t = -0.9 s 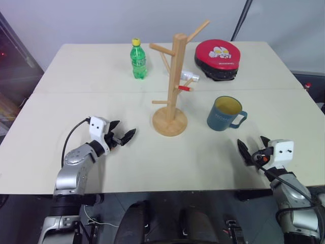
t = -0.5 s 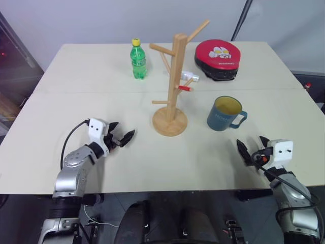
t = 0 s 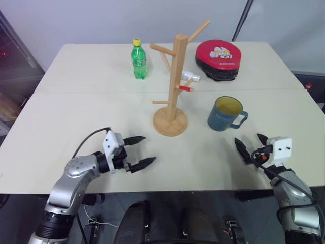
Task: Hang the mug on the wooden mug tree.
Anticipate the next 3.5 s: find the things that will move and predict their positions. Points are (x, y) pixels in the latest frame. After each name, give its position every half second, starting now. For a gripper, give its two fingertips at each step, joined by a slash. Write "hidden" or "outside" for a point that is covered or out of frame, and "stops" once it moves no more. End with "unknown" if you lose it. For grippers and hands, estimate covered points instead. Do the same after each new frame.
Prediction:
blue mug with yellow interior: (226, 113) (226, 113) (226, 113) (229, 120) (202, 136) (191, 113) (180, 105) (177, 107)
left gripper: (146, 137)/(156, 157) (159, 136)/(169, 160) (159, 135)/(168, 159) (158, 134)/(168, 157) (152, 129)/(163, 151) (145, 113)/(157, 134) (142, 107)/(154, 130) (143, 101)/(156, 125)
right gripper: (235, 137)/(257, 133) (237, 123)/(261, 119) (233, 122)/(256, 118) (242, 123)/(245, 121) (214, 123)/(216, 119) (202, 97)/(204, 93) (190, 88)/(192, 84) (185, 95)/(190, 80)

